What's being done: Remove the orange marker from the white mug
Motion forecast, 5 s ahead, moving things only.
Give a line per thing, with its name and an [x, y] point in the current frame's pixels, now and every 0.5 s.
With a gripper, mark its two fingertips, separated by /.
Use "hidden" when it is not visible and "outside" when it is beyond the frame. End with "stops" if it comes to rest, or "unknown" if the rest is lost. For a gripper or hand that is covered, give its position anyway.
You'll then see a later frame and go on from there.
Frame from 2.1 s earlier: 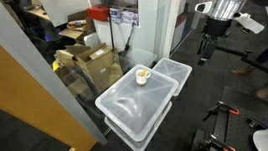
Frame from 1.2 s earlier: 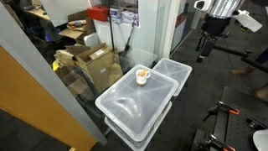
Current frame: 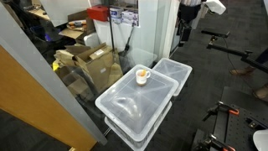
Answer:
gripper: [178, 35]/[180, 46] [170, 39]/[173, 49] [166, 44]/[170, 54] [162, 51]/[166, 60] [158, 55]/[161, 63] [157, 55]/[161, 63] [156, 55]/[160, 64] [153, 57]/[156, 64] [149, 60]/[152, 67] [147, 63]/[149, 69] [147, 64]/[149, 70]

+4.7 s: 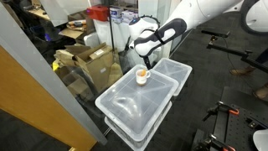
gripper: [147, 63]/[149, 69] [146, 65]/[149, 70] [146, 66]/[149, 71] [144, 67]/[148, 72] [142, 68]/[146, 72] [141, 69]/[144, 73] [141, 70]/[144, 73] [141, 70]/[144, 73] [142, 71]/[145, 73] [142, 72]/[143, 73] [141, 70]/[142, 72]

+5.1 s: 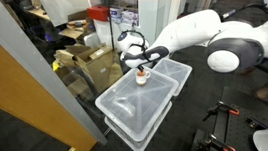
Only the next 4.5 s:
orange marker: [141, 74] [139, 71] [138, 69] [136, 70] [133, 78] [131, 83] [130, 87] [134, 97] stops
gripper: [141, 70]/[142, 71] [139, 67]/[140, 68] [139, 63]/[140, 65] [138, 64]/[139, 66] [136, 73]/[137, 74] [133, 78]/[135, 79] [133, 81]/[134, 83] [132, 81]/[135, 86] [133, 73]/[139, 83] [136, 69]/[141, 79]

